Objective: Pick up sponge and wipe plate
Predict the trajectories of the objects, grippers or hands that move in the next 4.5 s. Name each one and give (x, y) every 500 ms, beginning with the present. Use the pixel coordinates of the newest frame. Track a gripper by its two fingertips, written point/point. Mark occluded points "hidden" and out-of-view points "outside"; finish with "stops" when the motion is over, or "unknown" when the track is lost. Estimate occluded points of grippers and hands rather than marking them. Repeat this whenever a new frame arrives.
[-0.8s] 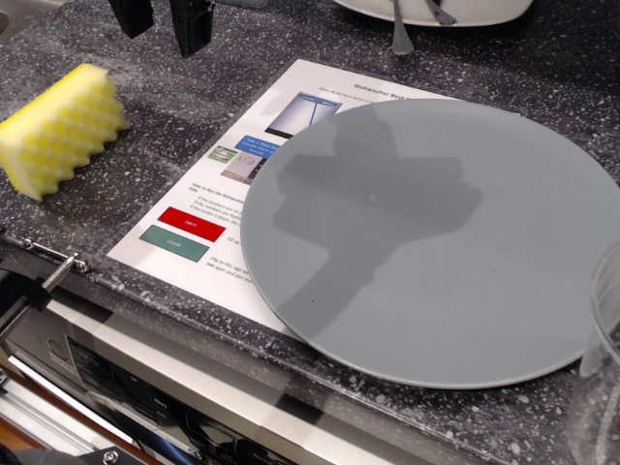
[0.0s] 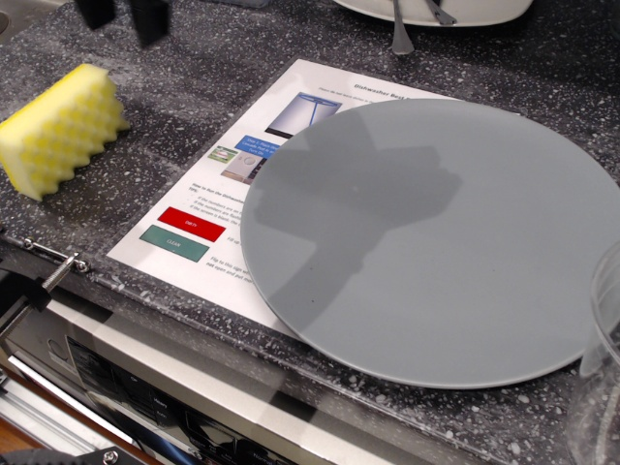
yellow sponge: (61, 132) (61, 132) (61, 132) (73, 127) (131, 103) (243, 151) (321, 191) (347, 217) (373, 243) (400, 259)
black robot gripper: (103, 24)/(150, 43) (48, 39)/(89, 56) (54, 105)/(95, 123) (70, 93)/(103, 110) (129, 64)/(158, 78) (238, 110)/(269, 123) (314, 147)/(347, 160) (341, 170)/(375, 183) (368, 194)/(404, 207) (393, 210)/(432, 224)

